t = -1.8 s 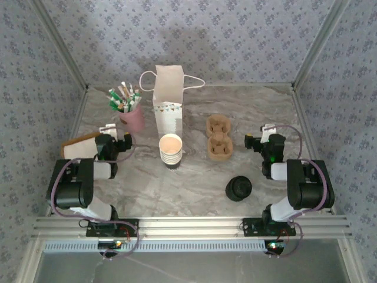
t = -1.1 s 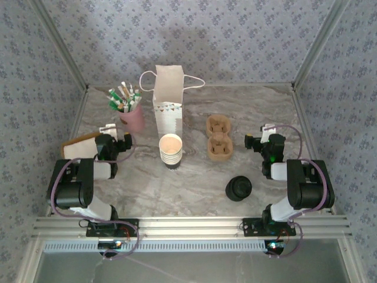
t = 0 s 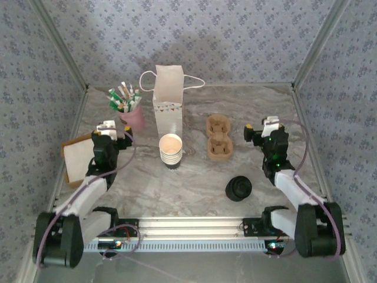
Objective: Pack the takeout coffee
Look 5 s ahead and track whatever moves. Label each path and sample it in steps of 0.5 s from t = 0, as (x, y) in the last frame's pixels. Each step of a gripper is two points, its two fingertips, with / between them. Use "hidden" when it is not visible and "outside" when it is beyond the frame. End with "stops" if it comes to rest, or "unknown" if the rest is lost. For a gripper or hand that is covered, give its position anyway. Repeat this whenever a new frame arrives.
green paper cup: (171, 147) (171, 147) (171, 147) (171, 147) (171, 147) (171, 147) (171, 147) (170, 147) (169, 147) (169, 144) (175, 131)
robot's left gripper: (103, 130)/(126, 127) (95, 138)/(114, 130) (121, 158)/(133, 147) (142, 161)/(147, 153) (148, 159)/(152, 153) (150, 159)/(153, 153) (151, 160)/(154, 154) (152, 160)/(155, 155) (153, 160)/(156, 155) (153, 161)/(156, 155) (145, 158)/(154, 148)
robot's right gripper: (249, 125)/(271, 125) (258, 120)/(279, 127) (228, 130)/(241, 133) (191, 134)/(203, 131) (178, 136)/(186, 133) (178, 137)/(183, 135) (178, 138)/(183, 136) (179, 138)/(181, 137) (178, 138)/(179, 138) (178, 136)/(179, 135) (185, 123)/(186, 122)

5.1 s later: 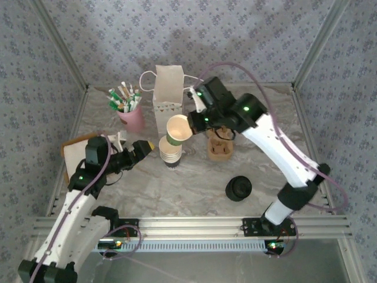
green paper cup: (178, 130) (197, 153) (197, 180) (191, 182) (187, 183) (185, 184) stops
robot's left gripper: (143, 156)/(153, 146) (152, 167)/(167, 163) (162, 182)/(179, 182) (163, 181)/(180, 179) (166, 181)/(183, 181) (164, 178)/(182, 179) (173, 177)/(192, 181) (176, 177)/(196, 182) (174, 177)/(194, 182) (172, 178)/(192, 183) (172, 178)/(191, 183)
robot's right gripper: (191, 122)/(191, 122) (209, 144)/(210, 144) (207, 173)/(207, 172) (201, 175)/(201, 175) (198, 176)/(205, 173) (203, 172)/(224, 166) (231, 168)/(254, 170) (235, 180)/(255, 183) (234, 181)/(252, 185) (233, 182)/(252, 187) (234, 183)/(251, 188)

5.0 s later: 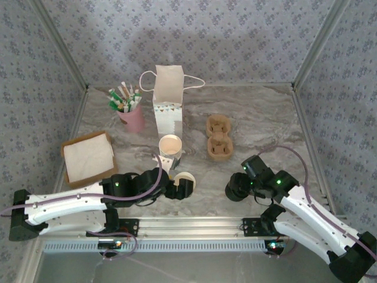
black cup lid: (240, 186) (239, 186) (238, 183) (236, 181) (231, 178) (209, 175) (190, 178) (185, 180) stops
robot's left gripper: (172, 178)/(191, 183) (172, 178)/(191, 183) (171, 178)/(191, 183) (163, 178)/(182, 179) (150, 184)/(161, 181) (151, 190)/(161, 186) (146, 189)/(158, 185) (141, 190)/(154, 186) stops
robot's right gripper: (234, 183)/(251, 188) (233, 183)/(248, 188) (233, 183)/(248, 188) (234, 181)/(249, 185) (224, 175)/(240, 175) (201, 173)/(216, 169) (182, 178)/(197, 170) (178, 182)/(192, 172) (178, 183)/(192, 174) stops

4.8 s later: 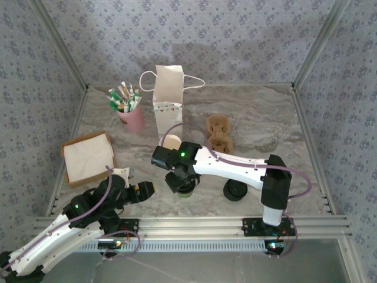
robot's left gripper: (141, 190)/(154, 186) (141, 190)/(154, 186) (141, 190)/(154, 186) (146, 191)/(155, 188) (149, 193)/(158, 191) (154, 194)/(162, 192) (160, 194)/(167, 191) (164, 193)/(171, 190) (167, 195)/(174, 192) stops

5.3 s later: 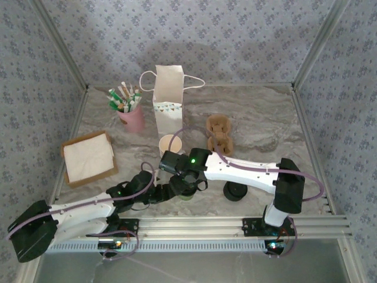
robot's left gripper: (170, 195)/(177, 192) (169, 194)/(176, 192) (169, 194)/(176, 191) (161, 191)/(168, 188) (158, 193)/(166, 190) (158, 192)/(166, 188) (158, 190)/(166, 187) (159, 189)/(167, 186) (160, 188)/(169, 185) (162, 187)/(170, 183) (166, 182)/(171, 177)

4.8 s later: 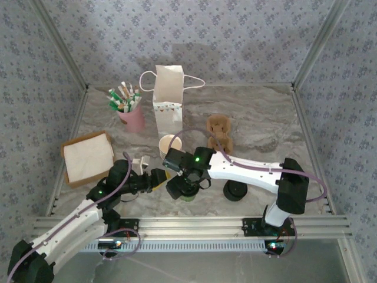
green paper cup: (188, 189) (187, 189) (183, 192) (178, 194) (174, 195) stops
black cup lid: (188, 186) (186, 186) (183, 187) (178, 190) (174, 194) stops
robot's left gripper: (164, 181)/(170, 176) (167, 182)/(173, 176) (168, 184)/(174, 178) (169, 186)/(175, 181) (167, 187)/(173, 182) (165, 188)/(171, 183) (161, 187)/(167, 182) (158, 188)/(163, 182) stops
robot's right gripper: (175, 192)/(194, 178) (174, 193)/(191, 178) (170, 195)/(186, 179) (168, 195)/(184, 179) (167, 192)/(184, 176) (178, 190)/(190, 180) (165, 196)/(172, 187) (169, 197)/(172, 193) (170, 199)/(171, 196) (170, 199)/(171, 196) (168, 197)/(175, 189)

